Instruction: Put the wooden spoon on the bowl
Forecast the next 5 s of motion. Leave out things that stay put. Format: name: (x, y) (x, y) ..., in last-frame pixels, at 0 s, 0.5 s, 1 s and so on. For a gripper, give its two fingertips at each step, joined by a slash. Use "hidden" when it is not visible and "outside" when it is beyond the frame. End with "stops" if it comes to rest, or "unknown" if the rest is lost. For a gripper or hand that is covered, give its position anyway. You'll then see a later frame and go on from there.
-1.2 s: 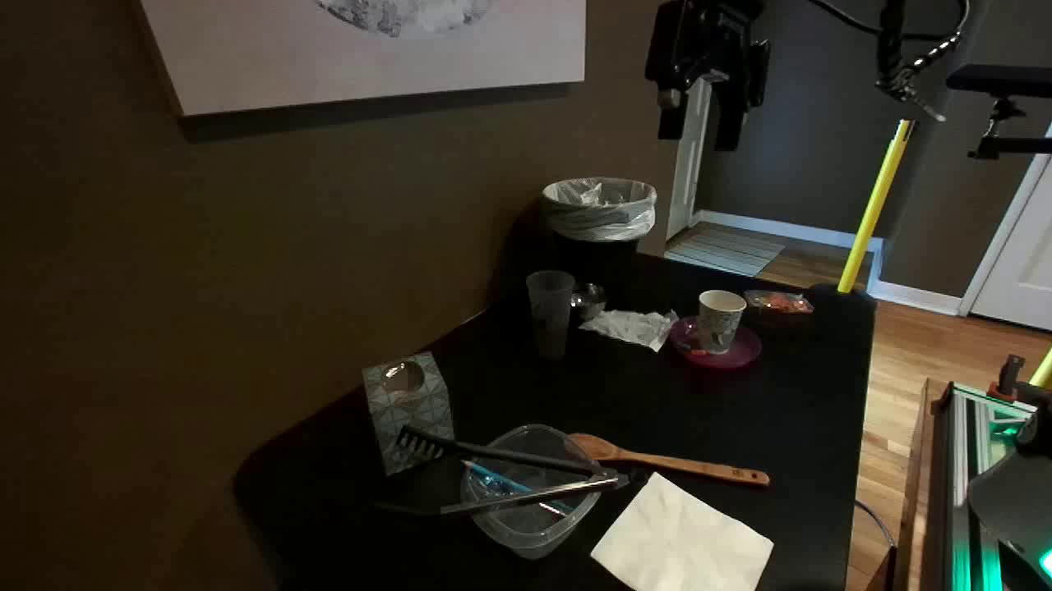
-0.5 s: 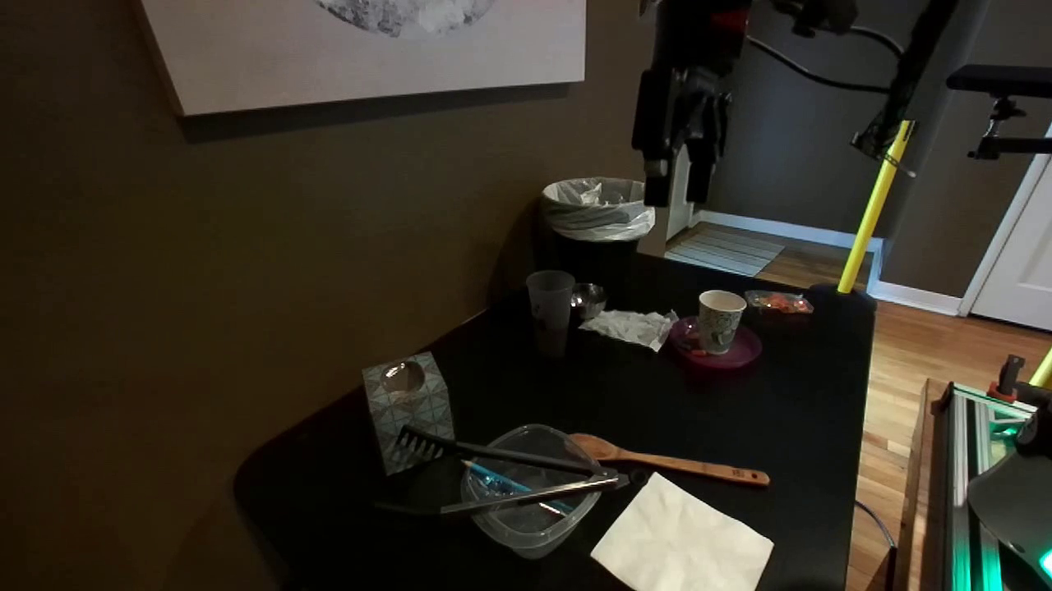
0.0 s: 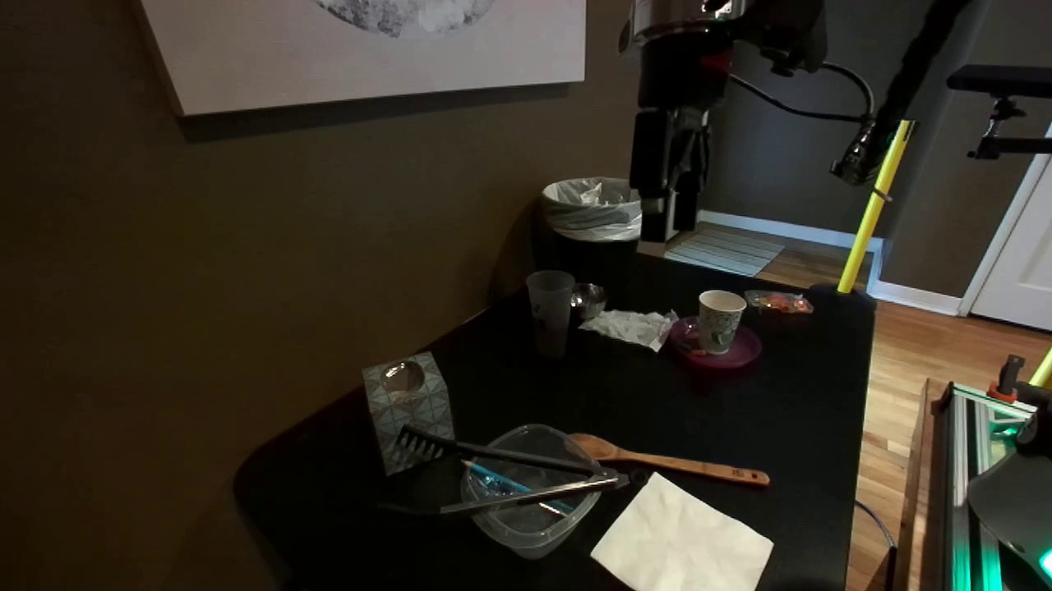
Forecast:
gripper: (682, 231)/(655, 243) (656, 293)/(650, 316) (655, 312)/(653, 336) (653, 353)/(658, 388) (663, 376)/(668, 413) (659, 400)/(663, 442) (653, 425)/(653, 469) (644, 455)/(642, 484) (634, 450)/(629, 477) (634, 446)/(627, 476) (631, 448)/(626, 460)

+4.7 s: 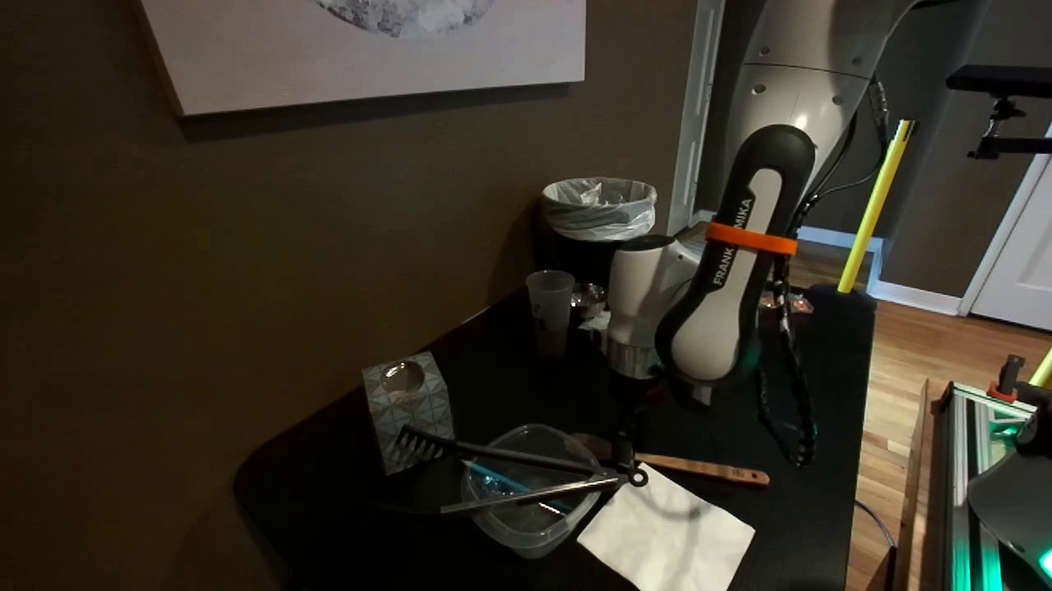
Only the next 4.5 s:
wooden spoon: (666, 461) (664, 459) (654, 439) (646, 409) (630, 398) (588, 419) (550, 438) (541, 447) (531, 455) (532, 467)
gripper: (633, 446)/(625, 473) (629, 450)/(626, 457) (620, 412)/(616, 419) (611, 379)/(611, 388) (601, 386)/(603, 396) (548, 420)/(551, 433) (516, 438)/(518, 451) (508, 473)/(509, 486) (497, 448)/(496, 459) (500, 463)/(499, 475)

